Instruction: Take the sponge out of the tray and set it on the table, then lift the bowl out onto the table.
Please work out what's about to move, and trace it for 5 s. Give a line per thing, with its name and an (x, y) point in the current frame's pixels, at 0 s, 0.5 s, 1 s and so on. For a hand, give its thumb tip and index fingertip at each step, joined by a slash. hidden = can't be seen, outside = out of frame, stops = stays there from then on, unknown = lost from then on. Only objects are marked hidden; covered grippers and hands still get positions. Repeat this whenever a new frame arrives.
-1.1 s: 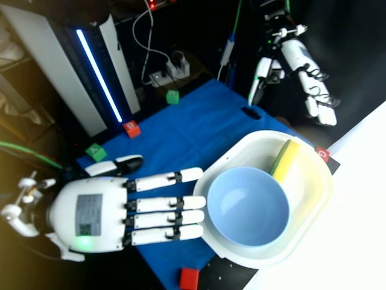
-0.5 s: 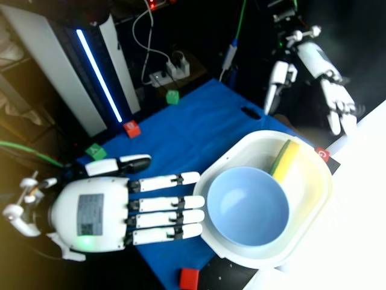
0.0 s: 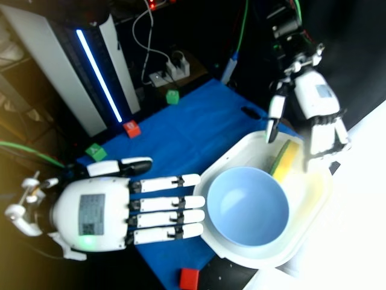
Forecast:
yellow sponge: (284, 161) (257, 137) (230, 112) (209, 94) (208, 105) (205, 110) stops
left robot hand: (151, 163)/(199, 179) (152, 162)/(200, 178) (153, 162)/(200, 177) (153, 162)/(201, 175) (154, 163)/(200, 174) (153, 159)/(200, 169) (168, 154)/(216, 163) (190, 158)/(241, 166) (206, 170)/(261, 181) (213, 175)/(267, 187) (210, 181)/(262, 189)
right robot hand: (269, 141)/(310, 169) (252, 120)/(279, 140) (235, 98)/(249, 112) (220, 81)/(225, 92) (209, 84)/(229, 106) (208, 81)/(247, 108) (219, 85)/(272, 105) (222, 93)/(280, 108) (219, 93)/(274, 108) (218, 94)/(271, 109) (218, 95)/(270, 109)

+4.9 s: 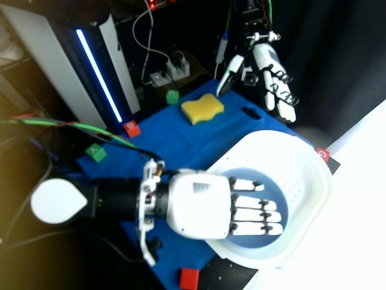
light blue bowl: (248, 208) (244, 211) (249, 220) (242, 225) (234, 193) (226, 151) (184, 121) (175, 140) (166, 140) (169, 148) (179, 129)
white perforated tray: (263, 199) (255, 200) (252, 205) (249, 208) stops
left robot hand: (209, 179)/(263, 187) (212, 187)/(260, 196) (220, 188)/(251, 197) (221, 189)/(242, 195) (211, 164)/(228, 167) (198, 132)/(213, 132) (157, 105)/(167, 101) (156, 118)/(179, 124) (139, 111)/(184, 123) (141, 121)/(189, 130) (131, 112)/(191, 121)

